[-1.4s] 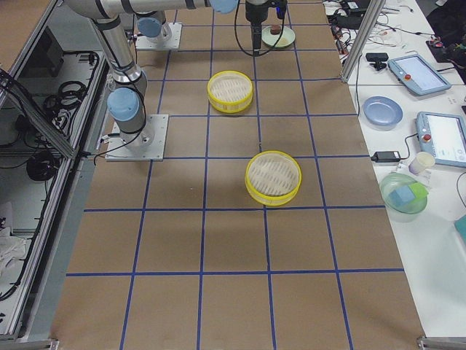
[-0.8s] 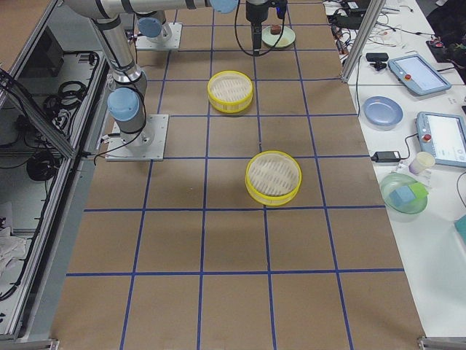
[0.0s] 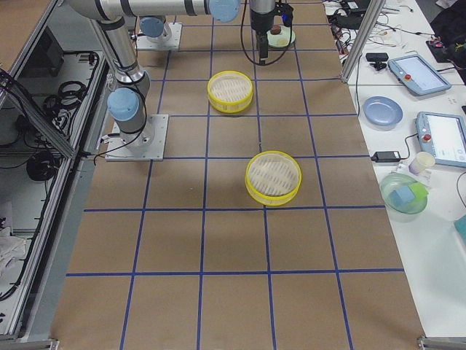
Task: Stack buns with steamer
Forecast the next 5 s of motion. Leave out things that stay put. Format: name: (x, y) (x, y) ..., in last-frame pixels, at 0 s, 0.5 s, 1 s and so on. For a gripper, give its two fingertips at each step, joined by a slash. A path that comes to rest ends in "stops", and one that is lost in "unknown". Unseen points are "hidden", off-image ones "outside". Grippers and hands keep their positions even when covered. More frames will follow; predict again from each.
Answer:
yellow steamer tray: (273, 178) (273, 178) (273, 178) (273, 178) (273, 178) (273, 179) (270, 163) (265, 138) (256, 116) (245, 97) (235, 80)
robot's left gripper: outside/(261, 6) (274, 16)/(277, 23) (281, 30)/(283, 36) (283, 37)/(285, 42) (284, 41)/(285, 43) (285, 33)/(285, 33) (278, 29)/(279, 30) (258, 51)/(258, 51) (238, 66)/(238, 67) (233, 71)/(233, 71) (234, 64)/(237, 71)
robot's right gripper: (262, 57)/(264, 72) (267, 94)/(268, 109) (276, 132)/(280, 148) (280, 161)/(286, 179) (277, 183)/(285, 201) (275, 197)/(278, 207) (274, 200)/(275, 202) (271, 168)/(272, 170) (259, 124)/(260, 126) (242, 103)/(242, 104) (231, 96)/(231, 97)

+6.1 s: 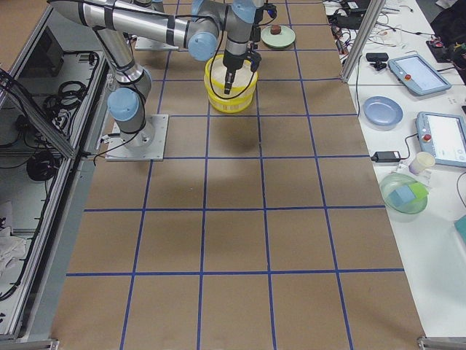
robot's left gripper: (254, 37)/(258, 45) (264, 19)/(264, 28) (266, 16)/(266, 27) (273, 21)/(272, 32) (274, 26)/(273, 36) (277, 26)/(275, 35) (279, 24)/(276, 34) (278, 29)/(276, 35) (280, 28)/(279, 30) (281, 26)/(282, 28) (272, 39)/(273, 40)
robot's right gripper: (227, 91)/(227, 93) (226, 91)/(226, 92) (229, 93)/(229, 94) (230, 93)/(230, 94) (229, 95)/(229, 96) (228, 96)/(228, 97) (228, 97)/(228, 98) (229, 96)/(229, 98) (230, 90)/(230, 99) (244, 70)/(244, 82) (253, 43)/(252, 56)

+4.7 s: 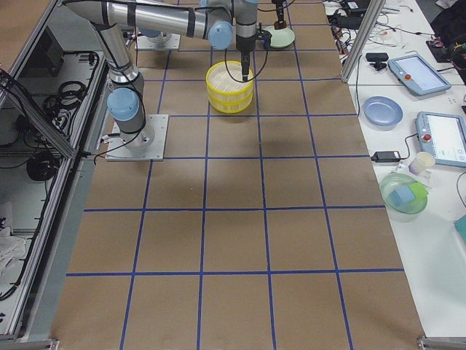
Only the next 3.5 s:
brown bun: (280, 25) (264, 43) (251, 58) (245, 65) (238, 73) stops
robot's left gripper: (280, 28)/(280, 29) (265, 47)/(266, 47) (246, 64)/(246, 65) (240, 64)/(244, 68) (239, 62)/(244, 67) (249, 50)/(252, 57) (261, 23)/(262, 30) outside/(258, 5)
robot's right gripper: (249, 59)/(249, 72) (252, 39)/(252, 52) stops

